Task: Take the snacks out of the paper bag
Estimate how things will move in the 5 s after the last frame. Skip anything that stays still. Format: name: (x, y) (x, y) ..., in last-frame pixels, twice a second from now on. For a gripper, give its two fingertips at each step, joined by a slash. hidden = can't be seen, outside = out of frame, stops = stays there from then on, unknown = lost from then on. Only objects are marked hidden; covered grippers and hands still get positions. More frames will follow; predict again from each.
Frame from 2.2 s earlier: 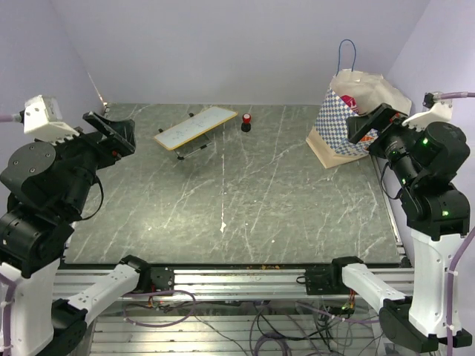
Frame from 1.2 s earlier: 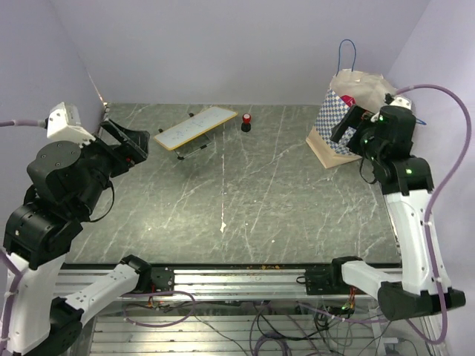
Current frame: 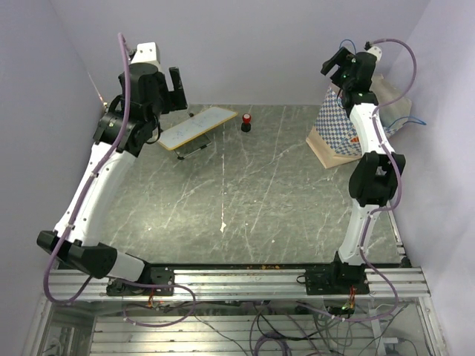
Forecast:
blue checkered paper bag: (355, 118) (355, 118) (355, 119) (353, 124) (346, 132) (324, 141) (269, 159) (239, 169) (233, 170) stops
blue snack bag: hidden hidden (376, 122) hidden hidden hidden (242, 171) (237, 170) stops
red snack bag: hidden (349, 105) hidden (343, 108) (331, 118) (304, 136) (246, 163) (215, 176) (210, 177) stops
robot's left gripper: (149, 95)/(180, 92) (149, 90)/(178, 86) (153, 95)/(181, 88) (164, 102)/(189, 94) (172, 107)/(195, 98) (165, 129)/(187, 119) (146, 153)/(168, 143) (131, 167)/(154, 156) (147, 178)/(169, 164) (167, 174)/(185, 162) (171, 161)/(180, 155)
robot's right gripper: (325, 65)/(342, 77) (334, 62)/(344, 69) (334, 64)/(335, 65) (328, 75)/(329, 75) (317, 94)/(318, 95) (284, 120)/(285, 121) (208, 152)/(209, 152) (173, 169)/(175, 169) (214, 131)/(231, 129) (267, 126)/(291, 125) (277, 129)/(304, 135)

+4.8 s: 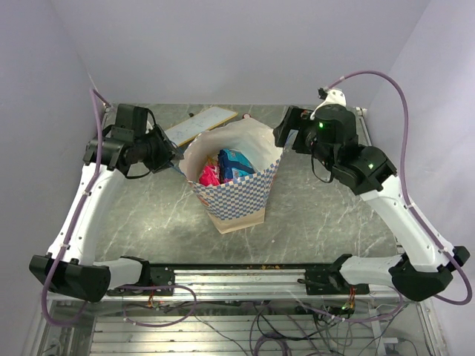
blue checkered paper bag: (233, 171) (233, 171) (227, 170) (205, 170) (186, 181) (195, 184) (197, 186) (168, 180) (152, 181) (169, 189) (182, 199)
blue snack bag: (235, 169) (235, 169) (232, 166) (210, 166) (190, 176) (195, 174) (198, 174) (178, 177) (159, 177) (171, 182) (189, 192)
red snack bag: (210, 177) (210, 177) (206, 169) (185, 166) (167, 172) (178, 169) (184, 168) (155, 169) (139, 168) (151, 171) hidden
robot's left gripper: (172, 164)/(182, 156) (175, 157)/(178, 154) (172, 144)/(172, 144) (149, 132)/(149, 132) (145, 126)/(145, 126) (188, 124)/(188, 124) (192, 119)/(192, 119) (123, 121)/(123, 121) (125, 112)/(125, 112) (180, 145)/(180, 145) (222, 174)/(222, 174)
robot's right gripper: (275, 130)/(304, 134) (282, 119)/(303, 129) (282, 119)/(283, 119) (238, 135)/(239, 135) (225, 156)/(226, 156) (248, 181)/(249, 181) (243, 177)/(244, 177) (197, 166)/(198, 166) (195, 182)/(196, 182) (225, 206)/(226, 206) (238, 217)/(239, 217)

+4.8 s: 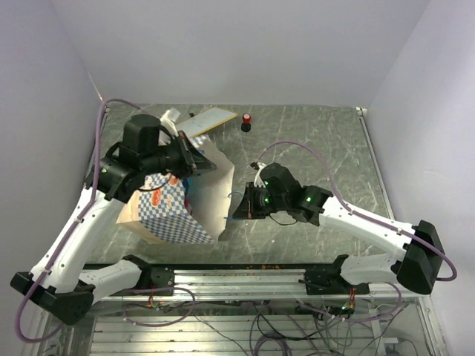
blue checkered paper bag: (180, 196) (188, 205) (187, 205) (185, 203) (182, 202) (180, 201) (180, 201) (185, 193) stops
blue snack bag: (182, 190) (203, 197) (207, 198) (206, 197) (204, 196) (202, 194) (208, 190) (215, 180) (210, 176) (216, 171) (233, 161)
robot's left gripper: (215, 165)/(215, 165) (207, 178)/(207, 178) (191, 183)/(191, 183) (185, 178)/(185, 178) (184, 176)/(184, 176) (184, 173)/(184, 173) (185, 154)/(185, 154) (204, 120)/(204, 120) (171, 138)/(171, 138) (160, 141)/(160, 141) (160, 140)/(160, 140)
robot's right gripper: (234, 216)/(234, 216) (250, 217)/(260, 216) (232, 206)/(249, 203) (212, 195)/(225, 197) (206, 196)/(220, 197) (201, 193)/(206, 194) (212, 184)/(213, 184) (218, 178)/(218, 177) (200, 166)/(201, 166) (209, 165)/(210, 164) (234, 142)/(235, 142)

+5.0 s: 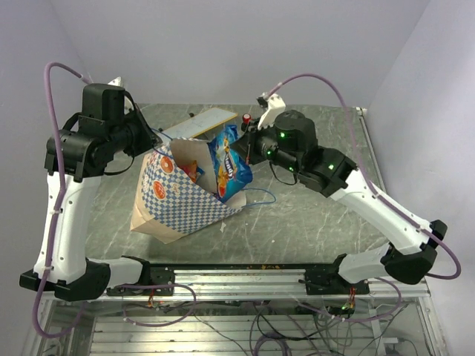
blue checkered paper bag: (183, 191) (185, 192) (186, 192) (186, 193) (186, 193) (186, 193) (184, 190) (179, 170) (173, 174) (172, 180) (174, 185)
blue snack bag: (229, 163) (297, 132) (309, 141) (320, 150) (324, 153) stops
red snack bag: (183, 175) (184, 175) (185, 175) (186, 175) (186, 175) (186, 175) (185, 172) (181, 158) (177, 163) (177, 169) (179, 176)
robot's left gripper: (160, 140)/(160, 140) (161, 137)/(161, 137) (165, 139)/(165, 139) (169, 138)/(169, 138) (170, 140)/(170, 140) (172, 138)/(172, 138) (172, 133)/(172, 133) (153, 94)/(153, 94) (163, 83)/(163, 83) (161, 143)/(161, 143) (162, 163)/(162, 163)
robot's right gripper: (232, 144)/(233, 143) (302, 114)/(303, 114) (304, 123)/(305, 123) (331, 146)/(339, 157) (297, 166)/(312, 175) (249, 189)/(260, 188) (244, 198)/(245, 198) (238, 177)/(239, 178) (217, 199)/(218, 199) (213, 220)/(215, 220) (228, 219)/(237, 218)

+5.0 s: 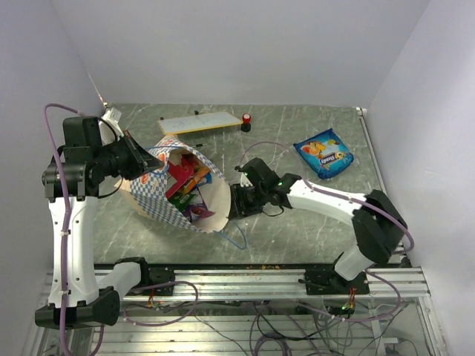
red snack bag: (179, 176) (179, 176) (179, 176) (179, 176) (179, 176) (180, 176) (184, 178) (204, 191) (231, 192) (275, 158) (302, 141)
robot's left gripper: (162, 163)/(162, 163) (163, 158)/(163, 158) (160, 153)/(160, 153) (162, 157)/(162, 157) (161, 159)/(161, 159) (159, 159)/(159, 159) (159, 158)/(159, 158) (158, 158)/(158, 158) (158, 160)/(158, 160) (157, 157)/(157, 157) (158, 152)/(158, 152)
robot's right gripper: (229, 218)/(238, 216) (219, 215)/(223, 200) (205, 211)/(200, 190) (186, 191)/(181, 168) (178, 184)/(175, 173) (178, 178)/(178, 177) (186, 171)/(186, 170) (209, 177)/(209, 175) (248, 168)/(249, 166) (302, 139)/(303, 138) (318, 124)/(320, 124)

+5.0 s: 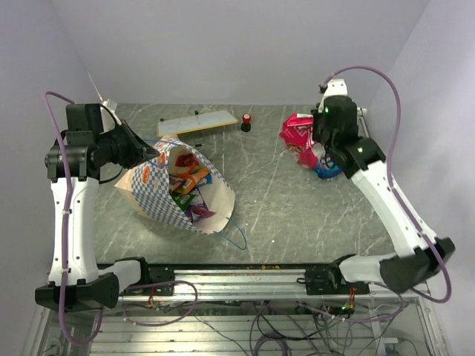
red snack bag: (304, 139) (294, 122) (317, 136) (329, 145) stops
robot's left gripper: (158, 152)/(158, 152) (161, 155)/(161, 155) (166, 156)/(166, 156) (167, 157)/(167, 157) (167, 157)/(167, 157) (167, 157)/(167, 157) (168, 157)/(168, 157) (166, 158)/(166, 158) (167, 161)/(167, 161) (166, 165)/(166, 165) (165, 166)/(165, 166)
robot's right gripper: (318, 123)/(320, 123) (308, 107)/(309, 108) (340, 141)/(340, 142) (339, 167)/(339, 168) (331, 170)/(331, 171) (335, 173)/(336, 176) (348, 170)/(354, 178) (321, 149)/(332, 157) (240, 195)/(249, 183) (206, 221)/(204, 201) (203, 226)/(198, 208)

